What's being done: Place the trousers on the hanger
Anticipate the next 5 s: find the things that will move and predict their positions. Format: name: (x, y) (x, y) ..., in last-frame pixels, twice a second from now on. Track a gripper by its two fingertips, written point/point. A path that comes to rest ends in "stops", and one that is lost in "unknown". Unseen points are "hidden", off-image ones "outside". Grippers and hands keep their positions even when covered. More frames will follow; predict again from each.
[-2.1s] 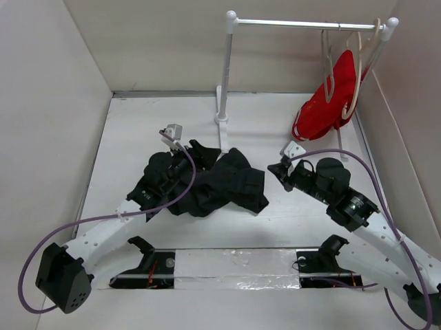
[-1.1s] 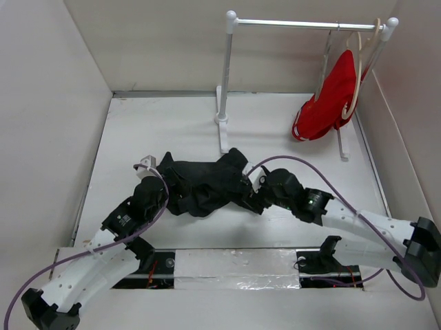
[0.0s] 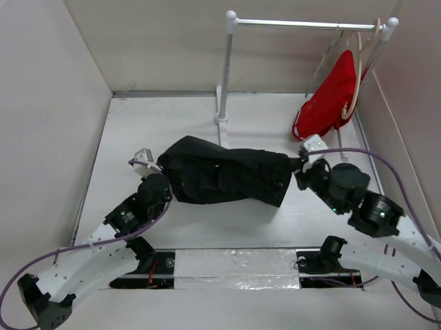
black trousers: (225, 172) (248, 173) (261, 177) (265, 175) (265, 175) (268, 172) (268, 167) (261, 171) (260, 174) stops
robot's left gripper: (177, 171)/(179, 170) (181, 165)/(183, 164) (235, 209)/(255, 215) (171, 175)/(185, 165) (169, 185)/(178, 175) (178, 161)/(179, 160) (210, 151)/(228, 149) (167, 166)/(182, 157) (166, 166)/(176, 156) (160, 145)/(161, 143) (127, 127)/(129, 124)
robot's right gripper: (287, 158)/(287, 158) (322, 142)/(322, 142) (315, 144)/(336, 141) (246, 185)/(249, 180) (223, 204)/(231, 189) (227, 194)/(228, 192) (234, 193)/(234, 193) (234, 219)/(234, 219) (231, 223)/(235, 209) (239, 200)/(239, 200) (235, 198)/(235, 198)

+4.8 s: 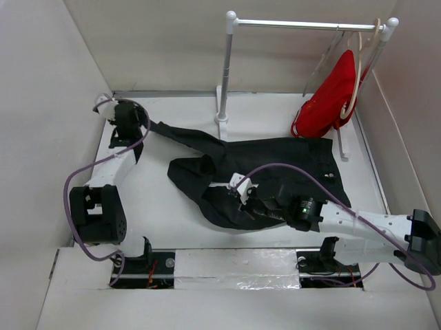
black trousers: (262, 176) (257, 175) (255, 175) (255, 175) (252, 175) (245, 173) (241, 175) (241, 175) (241, 175) (240, 175) (236, 175)
robot's left gripper: (134, 115)/(138, 109) (126, 132)/(135, 119) (150, 141)/(161, 132) (152, 137)/(161, 132) (150, 139)/(151, 139) (111, 109)/(112, 108) (118, 118)/(131, 110) (175, 162)/(182, 160) (174, 171)/(182, 169) (165, 154)/(166, 153) (134, 160)/(135, 159)
robot's right gripper: (234, 202)/(234, 202) (243, 189)/(244, 188) (242, 190)/(244, 188) (246, 182)/(247, 179) (256, 175)/(258, 172) (257, 183)/(260, 179) (255, 179)/(255, 179) (245, 176)/(245, 176) (247, 174)/(247, 174) (250, 174)/(250, 174) (246, 178)/(246, 178)

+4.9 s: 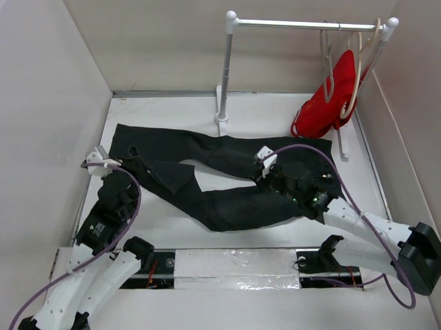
robot's left gripper: (139, 157)/(141, 156) (124, 166)/(133, 156) (147, 179)/(157, 169) (180, 200)/(190, 193) (169, 207)/(176, 198) (163, 195)/(168, 187) (168, 201)/(175, 193) (163, 167)/(164, 165) (130, 159)/(131, 157) (129, 165)/(131, 164) (132, 166)/(134, 165)
robot's right gripper: (247, 176)/(249, 174) (235, 186)/(237, 184) (230, 185)/(230, 185) (248, 175)/(248, 175) (248, 178)/(248, 178) (251, 183)/(251, 183) (255, 182)/(255, 181) (276, 178)/(276, 178) (307, 185)/(314, 186) (338, 190)/(347, 198) (331, 174)/(345, 183)

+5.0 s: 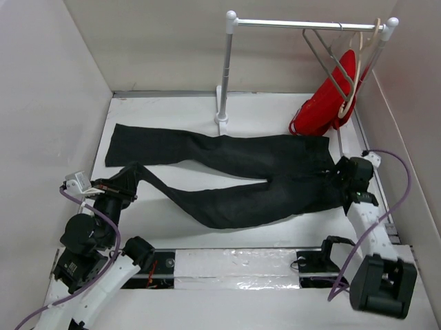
black trousers: (234, 173) (234, 173) (233, 173) (236, 179) (239, 184) (241, 174) (242, 165) (244, 160) stops
robot's left gripper: (132, 166)/(134, 165) (127, 168)/(129, 167) (124, 168)/(126, 168) (114, 168)/(116, 167) (124, 161)/(126, 160) (110, 152)/(112, 151) (113, 131)/(114, 130) (125, 124)/(127, 123) (125, 112)/(137, 105) (131, 150)/(142, 139) (140, 175)/(150, 161)
robot's right gripper: (331, 174)/(345, 183) (331, 200)/(337, 207) (330, 201)/(331, 202) (363, 183)/(363, 183) (363, 187)/(363, 187) (357, 171)/(357, 171) (352, 157)/(352, 157) (347, 145)/(347, 145) (343, 141)/(355, 148) (333, 159)/(339, 161) (326, 172)/(341, 180)

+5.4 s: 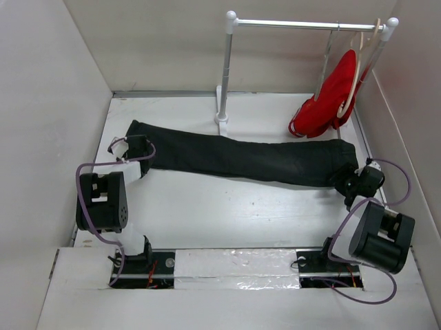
black trousers: (245, 159) (244, 167) (239, 177) (234, 177) (237, 179) (234, 176) (226, 171) (227, 171) (227, 173) (216, 178) (206, 186)
robot's left gripper: (145, 166)/(148, 159) (146, 165)/(146, 163) (127, 184)/(137, 166) (182, 158)/(184, 157) (225, 175)/(226, 175) (241, 192)/(242, 192) (255, 199)/(256, 199) (275, 210)/(276, 210) (254, 197)/(271, 200) (179, 162)/(182, 160) (153, 166)/(158, 164)
robot's right gripper: (329, 175)/(338, 182) (343, 177)/(343, 177) (345, 187)/(362, 201) (339, 187)/(352, 201) (351, 183)/(351, 183) (326, 160)/(326, 160) (292, 139)/(292, 139) (250, 122)/(250, 122) (252, 108)/(252, 108) (202, 115)/(202, 115) (153, 189)/(161, 178)

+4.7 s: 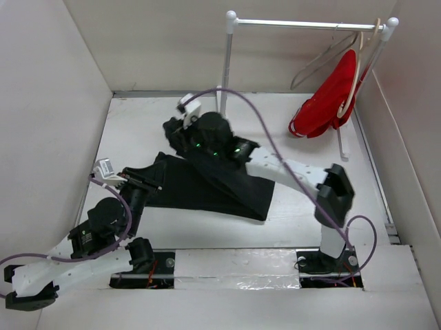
black trousers: (208, 180) (205, 190) (205, 190) (205, 191) (205, 191) (203, 189) (201, 184) stops
robot's left gripper: (162, 162)/(166, 160) (155, 165)/(161, 162) (200, 164)/(209, 161) (180, 171)/(185, 165) (168, 170)/(173, 163) (216, 185)/(224, 184) (243, 199)/(252, 201) (247, 192)/(256, 194) (238, 183)/(247, 184) (230, 176)/(234, 176) (215, 178)/(220, 178)
robot's right gripper: (171, 135)/(171, 135) (171, 181)/(175, 177) (248, 188)/(248, 188) (259, 204)/(259, 204) (267, 189)/(267, 189) (263, 182)/(263, 182) (256, 165)/(256, 165) (263, 176)/(263, 176) (264, 202)/(264, 202) (275, 158)/(275, 158) (310, 73)/(326, 75)

